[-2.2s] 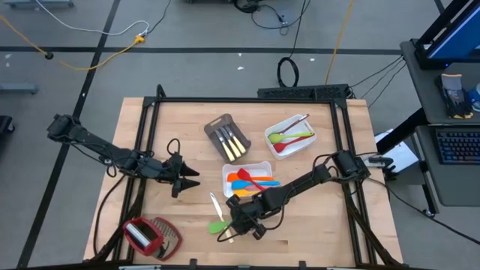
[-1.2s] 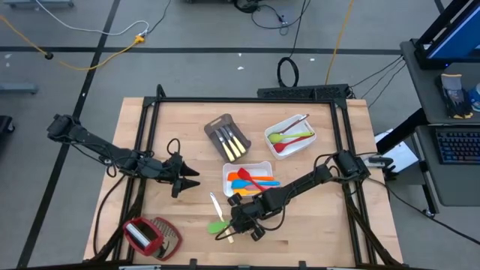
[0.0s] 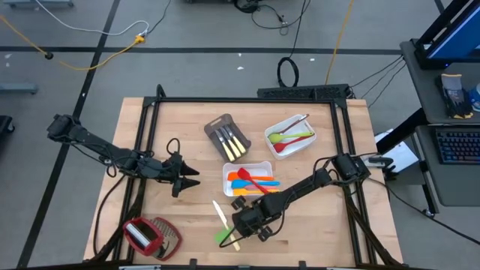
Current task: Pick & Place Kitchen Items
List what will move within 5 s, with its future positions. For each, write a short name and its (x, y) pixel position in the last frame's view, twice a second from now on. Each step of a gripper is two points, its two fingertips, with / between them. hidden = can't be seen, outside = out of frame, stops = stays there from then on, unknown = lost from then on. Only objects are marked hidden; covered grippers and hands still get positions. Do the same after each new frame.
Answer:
robot's right gripper: (246, 225)/(243, 222) (244, 226)/(243, 224) (242, 225)/(242, 225) (240, 225)/(240, 225) (241, 225)/(241, 225) (243, 227)/(240, 223) (240, 232)/(236, 226) (237, 228)/(236, 227) (235, 220)/(235, 220) stops

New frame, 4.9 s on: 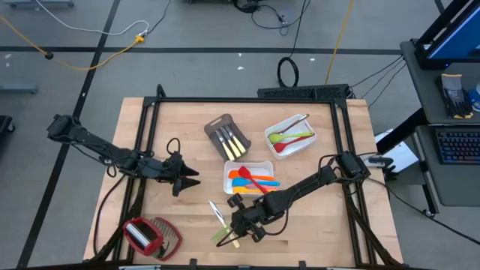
green silicone spatula: (233, 228) (237, 235) (243, 237) (251, 221) (265, 212) (268, 198) (258, 185) (255, 181) (250, 178) stops
robot's left gripper: (200, 174)/(201, 183) (199, 175)/(201, 182) (199, 175)/(200, 183) (198, 186)/(195, 196) (198, 186)/(195, 197) (199, 184)/(196, 195) (200, 178)/(199, 188) stops
robot's right gripper: (235, 222)/(235, 222) (236, 230)/(236, 229) (241, 234)/(241, 234) (244, 220)/(244, 219) (272, 219)/(273, 218) (269, 199)/(269, 199) (261, 184)/(262, 184) (254, 180)/(255, 180) (251, 176)/(253, 175) (254, 175)/(259, 173) (255, 162)/(258, 160)

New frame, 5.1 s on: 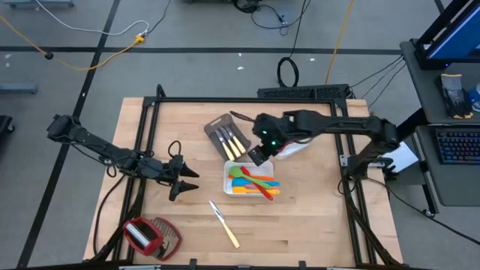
robot's left gripper: (200, 177)/(199, 187) (202, 177)/(200, 187) (201, 170)/(200, 178) (215, 177)/(218, 186) (219, 203)/(226, 209) (219, 227)/(230, 226) (225, 233)/(235, 230) (223, 235)/(234, 233) (221, 230)/(232, 225) (224, 237)/(235, 231) (224, 240)/(235, 235)
robot's right gripper: (254, 160)/(257, 158) (260, 162)/(263, 159) (272, 166)/(273, 161) (290, 162)/(291, 157) (303, 161)/(303, 156) (307, 159)/(307, 154) (311, 157)/(310, 153) stops

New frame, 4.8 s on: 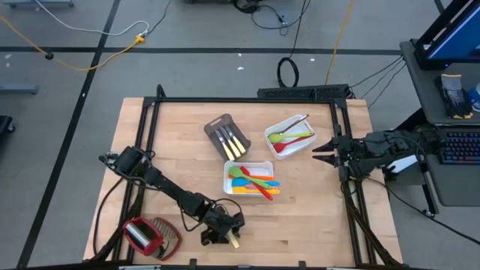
knife with cream handle: (224, 224) (229, 219) (234, 214) (239, 214) (240, 214) (240, 214) (240, 214) (240, 214) (240, 214) (240, 214) hidden
robot's left gripper: (224, 241)/(235, 236) (226, 236)/(232, 234) (235, 227)/(235, 227) (230, 231)/(230, 231) (231, 225)/(231, 225) (239, 222)/(239, 221) (251, 219)/(255, 217) (258, 226)/(262, 223) (261, 227)/(266, 222) (252, 228)/(257, 224) (249, 224)/(254, 220)

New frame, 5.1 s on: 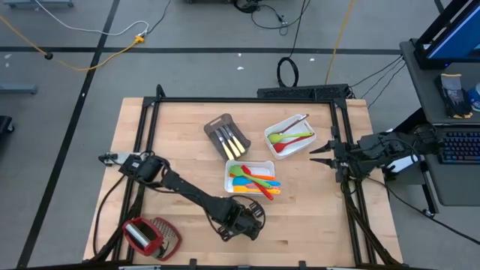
knife with cream handle: hidden (245, 219) (244, 221) (237, 226) (224, 219) (221, 218) (221, 218) (221, 218) (215, 213) (210, 204) (210, 178)
robot's left gripper: (248, 224)/(253, 220) (252, 229)/(257, 226) (247, 233)/(250, 230) (241, 241)/(243, 240) (227, 233)/(229, 232) (224, 230)/(225, 230) (224, 231)/(227, 229) (223, 233)/(229, 230) (222, 233)/(224, 231) (213, 223)/(215, 222) (215, 199)/(218, 197)

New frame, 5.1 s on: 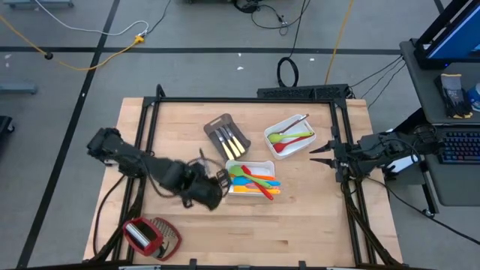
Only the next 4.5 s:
knife with cream handle: (210, 173) (226, 142) (222, 141) (219, 141) (217, 142) (217, 143) (222, 140) stops
robot's left gripper: (218, 193)/(220, 192) (232, 155)/(234, 154) (233, 160)/(235, 159) (222, 157)/(225, 156) (225, 157)/(228, 156) (221, 157)/(224, 156) (221, 156)/(229, 152) (226, 150)/(236, 147) (214, 136)/(222, 139) (204, 147)/(209, 156)

